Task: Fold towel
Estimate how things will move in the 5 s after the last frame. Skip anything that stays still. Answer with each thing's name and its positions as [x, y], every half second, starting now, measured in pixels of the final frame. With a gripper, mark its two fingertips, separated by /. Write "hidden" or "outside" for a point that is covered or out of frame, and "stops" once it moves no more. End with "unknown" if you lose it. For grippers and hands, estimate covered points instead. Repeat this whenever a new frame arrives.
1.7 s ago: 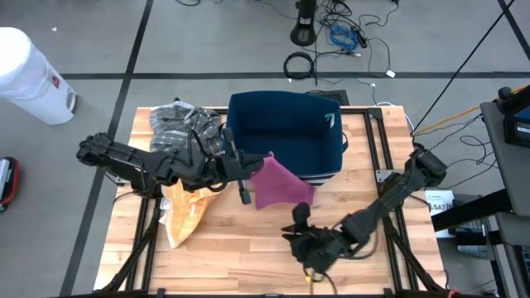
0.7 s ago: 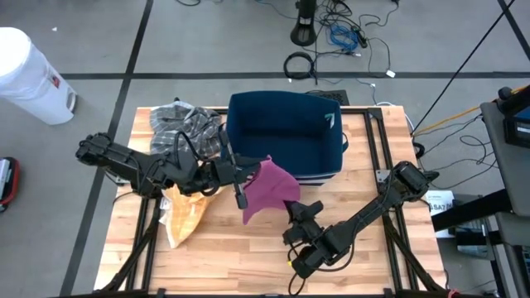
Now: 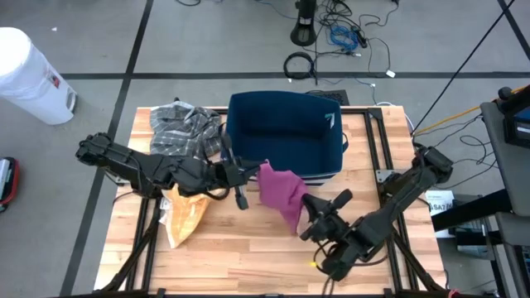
purple towel: [283, 192] [282, 217] [275, 221] [274, 220] [275, 221] [275, 221] [274, 221] [272, 218] [268, 215] [267, 212] [267, 242]
robot's left gripper: [268, 160]/[268, 160] [261, 196]/[261, 196] [267, 193]/[267, 193] [276, 202]/[276, 203] [285, 198]/[285, 198] [265, 193]/[265, 193] [260, 194]/[260, 194] [254, 193]/[254, 193] [256, 176]/[256, 176] [255, 215]/[252, 223] [251, 212]/[244, 228]
robot's right gripper: [304, 194]/[304, 193] [321, 206]/[322, 205] [305, 236]/[305, 233] [291, 235]/[290, 226] [300, 241]/[299, 233] [301, 249]/[301, 242] [296, 246]/[295, 239] [294, 241]/[294, 237] [301, 232]/[301, 227] [305, 228]/[305, 224] [304, 228]/[305, 224]

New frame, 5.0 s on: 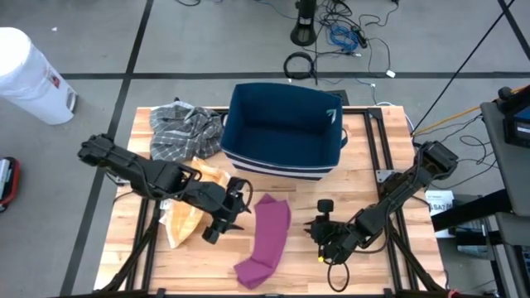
purple towel: [267, 242] [267, 242] [267, 242] [266, 242] [271, 235] [284, 219] [308, 178] [305, 208] [307, 235] [305, 226] [298, 222]
robot's left gripper: [251, 212]/[244, 228] [252, 210]/[245, 224] [253, 212]/[247, 226] [254, 212]/[248, 226] [253, 211]/[247, 225] [253, 190]/[250, 204] [255, 184]/[252, 198] stops
robot's right gripper: [304, 228]/[305, 224] [293, 255]/[291, 250] [283, 265]/[277, 254] [272, 264]/[266, 255] [267, 258]/[267, 258] [289, 216]/[289, 216] [324, 169]/[324, 169] [305, 216]/[305, 216] [316, 219]/[316, 219] [288, 213]/[288, 213] [282, 212]/[278, 200]

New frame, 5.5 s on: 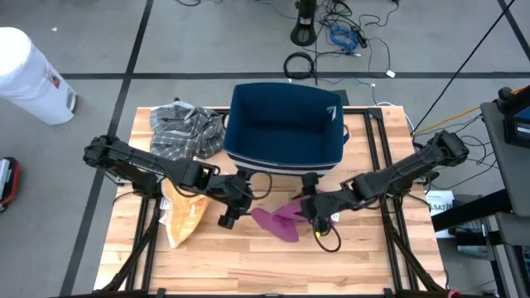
purple towel: [291, 219] [298, 216] [301, 215] [301, 216] [301, 211] [298, 208] [293, 209] [285, 215] [278, 220] [274, 225] [240, 245]
robot's left gripper: [257, 199]/[251, 213] [257, 214]/[251, 227] [261, 213]/[256, 223] [262, 215]/[260, 220] [260, 216]/[260, 216] [261, 212]/[261, 212] [263, 203]/[263, 204] [257, 193]/[257, 193] [250, 193]/[250, 194] [243, 212]/[243, 212] [229, 236]/[229, 237]
robot's right gripper: [295, 214]/[292, 202] [295, 238]/[293, 229] [291, 242]/[289, 234] [291, 241]/[290, 235] [297, 231]/[297, 231] [302, 222]/[302, 222] [305, 218]/[305, 218] [313, 210]/[313, 210] [323, 204]/[323, 204] [327, 221]/[327, 221] [338, 243]/[338, 243]

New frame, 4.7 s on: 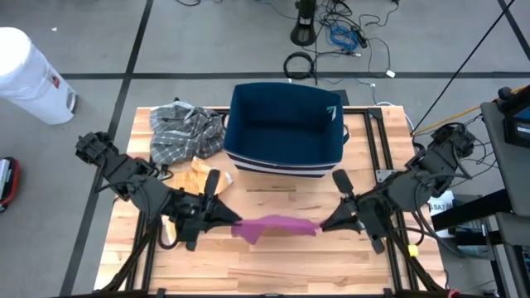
purple towel: [272, 227] [218, 257] [271, 223] [271, 241] [255, 261] [251, 233] [287, 197] [288, 195] [284, 200] stops
robot's left gripper: [239, 224]/[239, 224] [236, 221]/[236, 222] [261, 208]/[261, 208] [271, 218]/[271, 218] [253, 235]/[253, 235] [266, 195]/[266, 195] [284, 165]/[284, 165] [285, 163]/[285, 163] [284, 168]/[284, 168] stops
robot's right gripper: [329, 235]/[329, 235] [333, 233]/[333, 233] [317, 229]/[317, 228] [314, 236]/[314, 235] [314, 236]/[313, 235] [314, 236]/[313, 235] [307, 241]/[306, 240] [304, 224]/[303, 221] [295, 197]/[297, 190] [287, 194]/[290, 186] [290, 194]/[294, 186]

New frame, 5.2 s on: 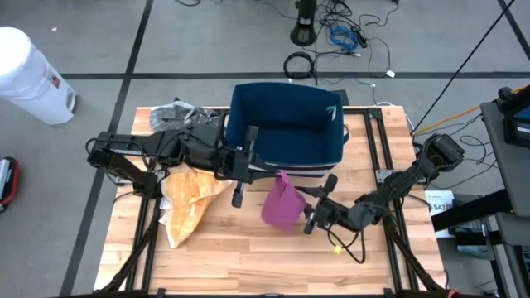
purple towel: [283, 203] [284, 200] [286, 202] [307, 201] [319, 205] [320, 213] [316, 239] [310, 246] [304, 232] [298, 218] [293, 202]
robot's left gripper: [283, 171]/[283, 171] [284, 169]/[284, 169] [283, 174]/[283, 174] [279, 191]/[279, 191] [293, 211]/[293, 211] [296, 215]/[295, 215] [288, 228]/[288, 228] [295, 227]/[295, 227] [300, 195]/[300, 195] [289, 179]/[289, 179] [288, 175]/[288, 176]
robot's right gripper: [292, 196]/[296, 187] [294, 195]/[298, 187] [298, 187]/[298, 187] [330, 180]/[330, 180] [338, 186]/[338, 186] [337, 188]/[337, 188] [328, 228]/[328, 228] [324, 250]/[324, 250] [311, 229]/[311, 229] [302, 205]/[302, 205] [296, 182]/[296, 182]

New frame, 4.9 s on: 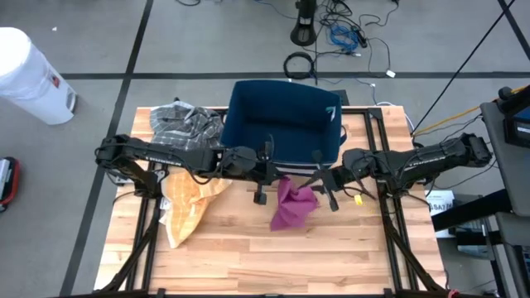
purple towel: [293, 204] [293, 194] [302, 223] [302, 217] [301, 210] [299, 204] [294, 199] [291, 199] [289, 199] [284, 199] [277, 199]
robot's left gripper: [288, 174]/[288, 175] [287, 171]/[287, 171] [272, 204]/[272, 204] [269, 186]/[269, 186] [272, 187]/[272, 188] [264, 179]/[264, 179] [260, 173]/[260, 173] [257, 170]/[258, 174] [260, 182]/[260, 194] [273, 203]/[271, 215] [290, 221]/[285, 232]
robot's right gripper: [297, 188]/[297, 188] [296, 170]/[296, 170] [320, 214]/[320, 214] [312, 202]/[310, 199] [308, 192]/[305, 175] [312, 181]/[313, 166] [317, 194]/[316, 179] [316, 224]/[311, 209] [314, 236]/[310, 224] [312, 232]/[309, 222] [304, 227]/[304, 227]

